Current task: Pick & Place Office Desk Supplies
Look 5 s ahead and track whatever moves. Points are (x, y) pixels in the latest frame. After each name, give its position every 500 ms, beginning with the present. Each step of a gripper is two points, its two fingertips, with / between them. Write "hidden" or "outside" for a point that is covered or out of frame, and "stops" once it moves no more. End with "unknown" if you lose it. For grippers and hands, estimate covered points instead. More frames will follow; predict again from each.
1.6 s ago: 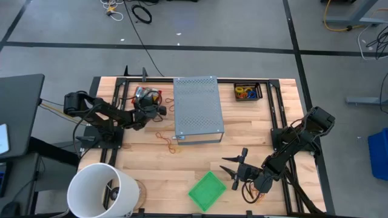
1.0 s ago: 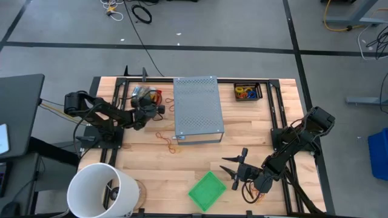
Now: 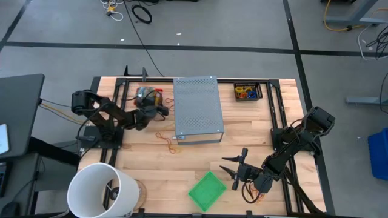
yellow rubber band: (258, 197) (258, 197) (258, 197) hidden hidden hidden hidden hidden hidden hidden (248, 187)
red rubber band: (257, 192) (257, 192) (257, 192) hidden hidden hidden hidden hidden hidden hidden (249, 175)
robot's left gripper: (156, 96)/(163, 98) (165, 94)/(171, 98) (188, 108)/(192, 115) (198, 156)/(196, 165) (187, 164)/(184, 171) (188, 171)/(184, 179) (184, 170)/(180, 178) stops
robot's right gripper: (220, 166)/(222, 158) (219, 164)/(221, 157) (217, 163)/(219, 156) (216, 167)/(218, 160) (220, 181)/(219, 173) (238, 194)/(238, 187) (255, 196)/(256, 189) (259, 198)/(260, 192) (262, 198)/(262, 197) (260, 190)/(260, 190) (259, 181)/(259, 181)

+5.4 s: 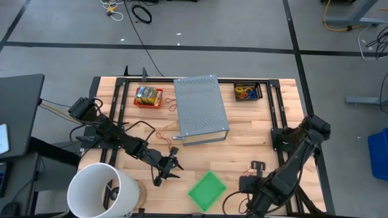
yellow rubber band: hidden (214, 193) (212, 185) (208, 183) stops
yellow rubber band: hidden (247, 189) (247, 189) (247, 189) hidden hidden hidden hidden hidden (209, 183) (207, 186)
robot's right gripper: (248, 184)/(248, 184) (213, 189)/(213, 189) (213, 182)/(213, 181) (214, 187)/(213, 177) (234, 183)/(235, 174) (239, 183)/(240, 175) (237, 182)/(238, 175) (235, 173)/(235, 173) (225, 173)/(225, 173) (217, 179)/(217, 179) (208, 190)/(208, 190)

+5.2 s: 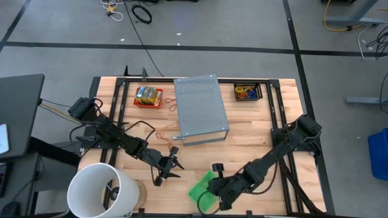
green plastic basket: (207, 191) (207, 191) (207, 191) (207, 191) (214, 190) (219, 188) stops
yellow rubber band: (206, 181) (206, 181) (206, 181) (206, 181) (212, 180) (216, 180) stops
yellow rubber band: (206, 188) (209, 188) (209, 188) (209, 188) (214, 185) (217, 183) stops
red rubber band: hidden hidden hidden hidden hidden hidden hidden (246, 174) hidden hidden (217, 189)
robot's right gripper: (207, 189)/(207, 189) (213, 187)/(213, 182) (214, 189)/(213, 178) (217, 189)/(216, 179) (229, 181)/(228, 172) (232, 182)/(232, 172) (245, 185)/(245, 176) (250, 182)/(251, 175) (248, 175)/(248, 175) (247, 165)/(247, 165) (228, 178)/(228, 178)

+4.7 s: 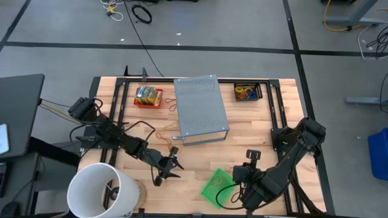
yellow rubber band: (173, 147) (173, 147) (173, 147) (173, 147) (173, 147) (173, 147) (173, 147) hidden hidden hidden (194, 174)
robot's left gripper: (184, 170)/(180, 177) (184, 170)/(180, 177) (184, 170)/(180, 177) (184, 170)/(180, 177) (185, 170)/(181, 178) (186, 170)/(182, 178) (181, 160)/(179, 168) (175, 145)/(174, 151) (175, 151)/(175, 151) (183, 161)/(183, 161) (193, 170)/(193, 170)
robot's right gripper: (241, 165)/(241, 165) (218, 187)/(218, 187) (221, 182)/(221, 182) (222, 188)/(221, 180) (207, 188)/(206, 176) (214, 181)/(211, 170) (236, 163)/(232, 153) stops

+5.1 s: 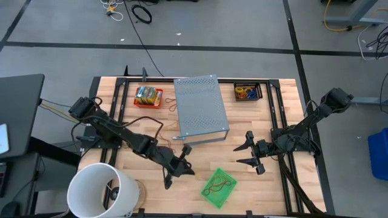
green plastic basket: (219, 188) (219, 188) (219, 188) (219, 188) (219, 188) (215, 187) (211, 184) stops
yellow rubber band: (217, 180) (217, 180) (217, 180) (217, 180) (217, 180) (214, 180) (209, 179) stops
yellow rubber band: (217, 182) (217, 182) (217, 182) (217, 182) (217, 182) (214, 182) (209, 182) stops
red rubber band: (217, 188) (217, 188) (217, 188) (217, 188) (217, 188) (213, 186) (210, 183) stops
yellow rubber band: (194, 174) (201, 179) (211, 188) (215, 186) (216, 186) (213, 186) (209, 184) stops
robot's left gripper: (195, 173)/(195, 173) (197, 179)/(197, 179) (208, 192)/(208, 192) (216, 187)/(216, 187) (218, 182)/(212, 188) (210, 179)/(203, 187) (206, 178)/(200, 186) (204, 180)/(198, 188) (184, 167)/(179, 176) (173, 146)/(172, 153) (172, 149)/(172, 149)

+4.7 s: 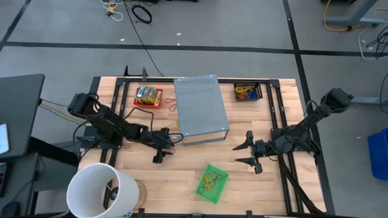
orange rubber band: (166, 142) (166, 143) hidden (192, 176) (197, 179) (207, 184) (209, 188) stops
robot's left gripper: (173, 144)/(171, 152) (173, 151)/(173, 151) (184, 167)/(184, 167) (195, 175)/(195, 175) (199, 173)/(199, 173) (209, 185)/(209, 185) (211, 184)/(210, 184) (211, 180)/(205, 186) (198, 174)/(191, 182) (189, 170)/(184, 178) (185, 155)/(183, 164)

